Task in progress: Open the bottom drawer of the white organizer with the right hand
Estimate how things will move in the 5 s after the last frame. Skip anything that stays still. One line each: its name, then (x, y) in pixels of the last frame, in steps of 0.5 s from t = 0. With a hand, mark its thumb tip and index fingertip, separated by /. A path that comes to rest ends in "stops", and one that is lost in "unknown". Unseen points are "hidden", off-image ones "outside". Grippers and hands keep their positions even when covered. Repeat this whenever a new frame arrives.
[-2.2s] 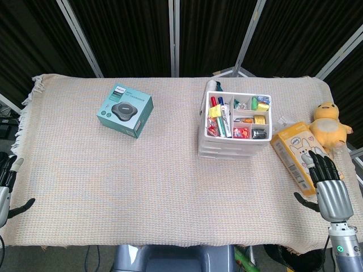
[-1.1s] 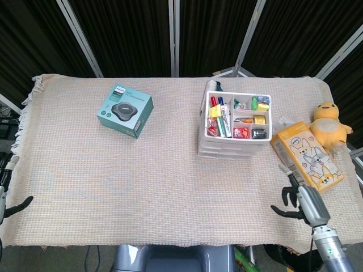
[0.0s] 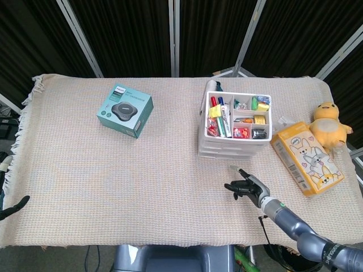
left robot hand: (29, 197)/(11, 157) (31, 197)/(15, 157) (32, 196)/(16, 155) (32, 196)/(16, 155) (32, 197)/(16, 156) (33, 198)/(18, 157) (32, 198)/(17, 157) (33, 198)/(18, 157) stops
right robot hand: (225, 185)/(231, 167) (220, 175)/(222, 163) (220, 169)/(220, 160) (220, 165)/(219, 158) (220, 163)/(218, 156) (220, 162)/(220, 156) (221, 161)/(221, 155) (220, 162)/(219, 156) (220, 163)/(218, 156) (222, 158)/(221, 153) (222, 161)/(220, 156)

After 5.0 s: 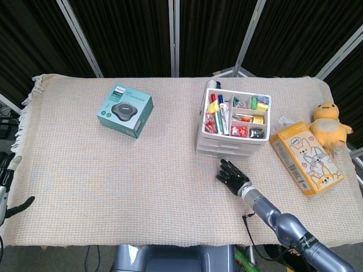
clear plastic drawer: (224, 143) (224, 143) (224, 143) (224, 143) (223, 145) (222, 150) stops
right robot hand: (222, 161)/(220, 156) (222, 163)/(219, 158) (220, 162)/(217, 157) (219, 160)/(217, 155) (218, 162)/(214, 158) (218, 169)/(214, 164) (216, 183)/(214, 173) (221, 200)/(220, 182) (238, 207)/(239, 181) (249, 201)/(250, 170) (240, 196)/(242, 165)

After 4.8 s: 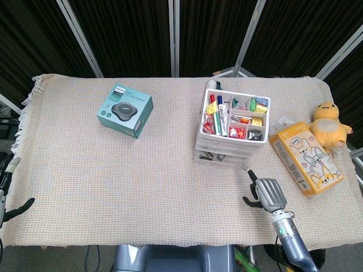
clear plastic drawer: (222, 151) (222, 151) (222, 153) (221, 160) (219, 168) (218, 171) stops
small gray-green block: (221, 156) (221, 156) (221, 159) (220, 166) (219, 174) (218, 178) stops
left robot hand: (34, 199)/(19, 159) (32, 199)/(17, 158) (33, 199)/(18, 158) (33, 199)/(18, 159) (34, 199)/(19, 159) (32, 199)/(17, 159) (31, 199)/(14, 159) (30, 198)/(12, 157) (25, 195)/(6, 155) (22, 192)/(1, 152) (23, 192)/(2, 151)
right robot hand: (244, 198)/(243, 166) (235, 193)/(239, 163) (233, 190)/(238, 164) (230, 191)/(234, 170) (230, 199)/(233, 178) (227, 206)/(233, 180) (233, 205)/(231, 175) (229, 186)/(218, 166) (224, 184)/(209, 166) (224, 182)/(206, 166) (225, 183)/(206, 169)

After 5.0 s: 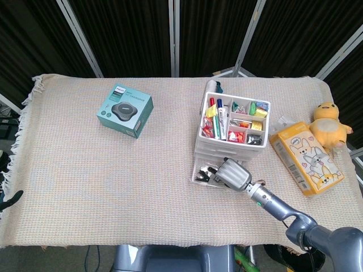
small gray-green block: (218, 178) (218, 178) (220, 180) (222, 181) (222, 181) (222, 181) (222, 181) (222, 182) (225, 180) (253, 176) (272, 177)
left robot hand: (23, 192)/(2, 151) (23, 192)/(3, 151) (24, 192)/(4, 152) (24, 193)/(4, 152) (23, 194)/(3, 153) (24, 193)/(3, 153) (24, 193)/(4, 152) (24, 193)/(4, 152) (24, 195)/(4, 154) (26, 197)/(5, 156) (27, 198)/(6, 158)
right robot hand: (225, 183)/(206, 169) (224, 182)/(208, 171) (224, 183)/(211, 172) (224, 183)/(214, 173) (230, 183)/(218, 170) (229, 183)/(215, 169) (226, 184)/(213, 172) (224, 184)/(214, 174) (227, 182)/(219, 172) (255, 180)/(250, 168) (289, 180)/(288, 161)

